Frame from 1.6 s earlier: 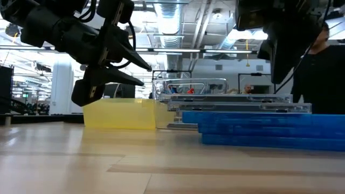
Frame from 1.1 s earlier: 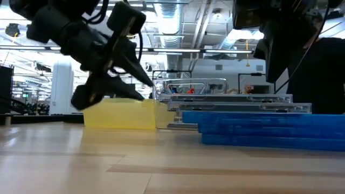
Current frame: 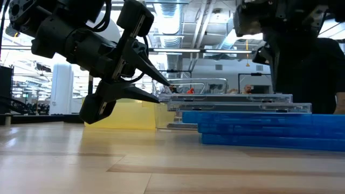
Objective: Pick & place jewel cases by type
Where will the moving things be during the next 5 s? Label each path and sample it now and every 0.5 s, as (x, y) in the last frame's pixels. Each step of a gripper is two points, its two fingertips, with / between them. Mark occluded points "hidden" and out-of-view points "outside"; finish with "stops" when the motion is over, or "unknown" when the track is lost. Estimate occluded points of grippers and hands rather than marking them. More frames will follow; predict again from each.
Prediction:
clear jewel case with black tray: (226, 99) (224, 99) (222, 99) (222, 99) (222, 99) (222, 98) (214, 97) (203, 98) (203, 100) (179, 99) (176, 99)
clear jewel case with black tray: (239, 108) (237, 108) (234, 108) (235, 108) (236, 108) (236, 107) (227, 106) (216, 106) (216, 108) (190, 108) (187, 108)
blue translucent disc case: (266, 119) (266, 119) (265, 120) (266, 119) (266, 119) (266, 118) (264, 114) (257, 110) (254, 117) (230, 119) (228, 119)
blue translucent disc case: (279, 130) (279, 130) (279, 130) (279, 130) (279, 130) (279, 130) (279, 130) (278, 120) (276, 125) (258, 130) (258, 130)
blue translucent disc case: (281, 141) (281, 141) (281, 141) (281, 141) (281, 141) (281, 141) (281, 141) (281, 141) (280, 141) (267, 141) (267, 141)
robot's left gripper: (160, 100)/(168, 85) (163, 97)/(170, 82) (162, 98)/(169, 84) (163, 98)/(170, 83) (163, 97)/(170, 83) (164, 96)/(170, 82) (163, 98)/(170, 83) (160, 102)/(167, 88) (155, 103)/(162, 88) (136, 97)/(143, 85) (122, 107)/(130, 96)
robot's right gripper: (279, 91)/(279, 91) (280, 99)/(280, 99) (270, 103)/(270, 103) (242, 84)/(242, 84) (274, 85)/(274, 85) (280, 109)/(280, 109) (266, 100)/(266, 100) (251, 96)/(251, 96) (251, 103)/(251, 103) (239, 106)/(239, 106) (238, 106)/(238, 106)

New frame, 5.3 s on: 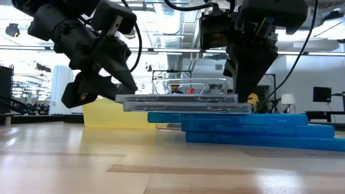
clear jewel case with black tray: (177, 99) (180, 100) (182, 99) (161, 93) (146, 95) (137, 92) (130, 84) (124, 68) (127, 53) (142, 35) (162, 42)
clear jewel case with black tray: (188, 108) (190, 109) (193, 108) (195, 114) (186, 122) (178, 120) (171, 120) (163, 124) (157, 126) stops
blue translucent disc case: (228, 119) (230, 120) (233, 120) (236, 117) (229, 124) (212, 123) (200, 124) (194, 128) (191, 130) stops
blue translucent disc case: (258, 130) (258, 130) (259, 130) (260, 131) (256, 130) (245, 129) (238, 128) stops
blue translucent disc case: (267, 141) (267, 141) (268, 141) (268, 141) (265, 141) (252, 139) (244, 138) stops
clear plastic bin: (190, 104) (190, 104) (190, 104) (190, 104) (191, 104) (195, 105) (198, 105) stops
robot's left gripper: (129, 102)/(136, 91) (137, 112)/(144, 101) (145, 108)/(152, 94) (147, 103)/(153, 88) (135, 106)/(141, 93) (129, 92)/(133, 84) (126, 89)/(130, 81) (121, 66)/(124, 59) (120, 56)/(123, 49) (140, 36)/(143, 31) (161, 46)/(163, 43)
robot's right gripper: (239, 106)/(239, 106) (238, 106)/(238, 106) (238, 106)/(238, 106) (214, 92)/(214, 92) (209, 91)/(209, 91) (214, 95)/(214, 95) (219, 99)/(219, 99) (227, 99)/(227, 99) (257, 97)/(257, 97) (282, 81)/(282, 81) (301, 85)/(301, 85)

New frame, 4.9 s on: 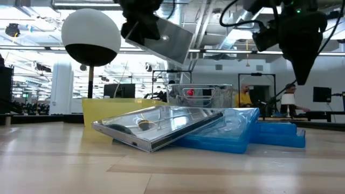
clear jewel case with black tray: (160, 39) (171, 55) (182, 71) (186, 72) (190, 74) (195, 75) (185, 80) (178, 56) (172, 46) (173, 46) (182, 51)
clear jewel case with black tray: (157, 126) (157, 126) (157, 126) (157, 126) (157, 126) (157, 126) (157, 126) (157, 126) (156, 126) (150, 127) (150, 127)
blue translucent disc case: (191, 130) (191, 130) (191, 130) (191, 130) (191, 130) (191, 130) (191, 130) (191, 130) (191, 131) (201, 135) (201, 135)
blue translucent disc case: (238, 128) (238, 128) (238, 128) (238, 128) (238, 128) (238, 128) (238, 128) (238, 128) (239, 128) (250, 130) (251, 130)
clear plastic bin: (199, 106) (199, 106) (199, 106) (199, 106) (199, 106) (199, 106) (199, 106) (199, 106) (202, 105) (232, 104) (234, 106)
robot's left gripper: (157, 43)/(159, 40) (174, 55)/(177, 54) (177, 70)/(178, 71) (184, 76)/(183, 78) (185, 79)/(185, 80) (188, 73)/(188, 72) (180, 78)/(179, 77) (173, 58)/(174, 58) (168, 47)/(169, 47) (169, 47)/(170, 46) (177, 43)/(177, 42)
robot's right gripper: (301, 85)/(301, 85) (293, 83)/(293, 83) (289, 84)/(289, 84) (286, 85)/(286, 85) (283, 82)/(283, 82) (282, 82)/(282, 82) (272, 78)/(272, 78) (234, 64)/(234, 64) (228, 90)/(228, 90) (258, 93)/(258, 93) (261, 71)/(261, 71)

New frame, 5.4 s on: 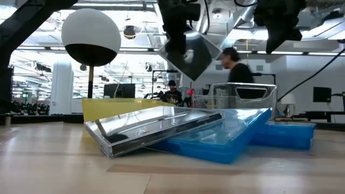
clear jewel case with black tray: (190, 54) (200, 59) (210, 64) (216, 69) (217, 77) (216, 84) (217, 82) (221, 82) (222, 91) (224, 98) (227, 102)
robot's left gripper: (184, 54)/(184, 53) (197, 50)/(197, 49) (205, 67)/(205, 67) (209, 67)/(209, 68) (211, 81)/(211, 82) (210, 81)/(211, 83) (211, 83)/(212, 85) (218, 79)/(217, 81) (218, 88)/(215, 91) (225, 85)/(219, 92) (217, 83)/(211, 91)
robot's right gripper: (267, 54)/(267, 54) (256, 52)/(256, 52) (262, 55)/(262, 55) (263, 56)/(263, 56) stops

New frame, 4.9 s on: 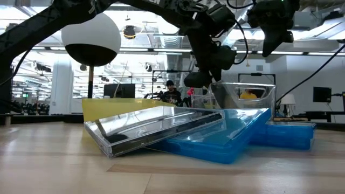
clear jewel case with black tray: (226, 101) (227, 106) (228, 109) (231, 116) stops
robot's left gripper: (220, 83)/(214, 91) (209, 86)/(202, 92) (208, 83)/(203, 90) (210, 70)/(210, 75) (200, 49)/(204, 42) (196, 41)/(200, 29) (192, 37)/(197, 23) (144, 50)/(149, 33) (111, 79)/(113, 59) (103, 99)/(101, 87) (104, 121)/(101, 112)
robot's right gripper: (264, 57)/(264, 57) (265, 57)/(265, 57) (265, 57)/(265, 57) (265, 57)/(265, 57) (267, 51)/(267, 51) (277, 34)/(277, 34) (282, 29)/(282, 29) (269, 20)/(269, 20) (251, 14)/(251, 14) (228, 19)/(228, 19) (210, 22)/(210, 22)

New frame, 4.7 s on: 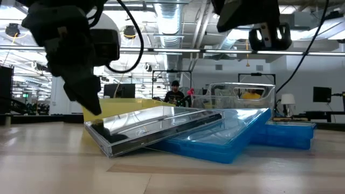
clear jewel case with black tray: (150, 127) (150, 127) (149, 135) (148, 143) (146, 145) (145, 145) (145, 145) (145, 145) (127, 140) (96, 122) (94, 119)
robot's left gripper: (99, 113)/(96, 103) (105, 123)/(101, 114) (111, 118)/(105, 109) (104, 131)/(97, 120) (103, 129)/(96, 116) (88, 129)/(82, 110) (87, 142)/(82, 121) (86, 143)/(81, 120) (88, 140)/(83, 116) (88, 138)/(83, 113) (82, 127)/(79, 111)
robot's right gripper: (222, 29)/(222, 29) (217, 41)/(217, 41) (218, 77)/(218, 77) (219, 79)/(219, 79) (251, 70)/(251, 70) (270, 71)/(270, 71) (267, 89)/(267, 89) (257, 125)/(257, 125) (211, 134)/(211, 134) (169, 125)/(169, 125) (183, 124)/(183, 124)

